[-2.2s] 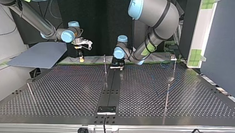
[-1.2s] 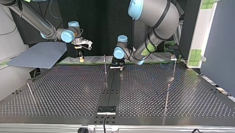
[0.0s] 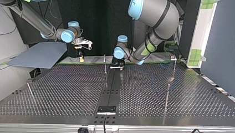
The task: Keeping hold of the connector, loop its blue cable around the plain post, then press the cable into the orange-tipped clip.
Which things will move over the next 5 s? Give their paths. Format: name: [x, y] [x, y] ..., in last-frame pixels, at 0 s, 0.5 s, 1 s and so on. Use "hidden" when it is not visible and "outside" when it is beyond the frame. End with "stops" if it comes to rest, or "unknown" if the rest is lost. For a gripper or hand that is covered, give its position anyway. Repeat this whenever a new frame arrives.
robot's right gripper: [82, 59] [82, 59] [82, 59] [82, 59] [82, 59] [82, 59] [83, 55] [84, 52] [84, 52] [84, 53] [81, 57]

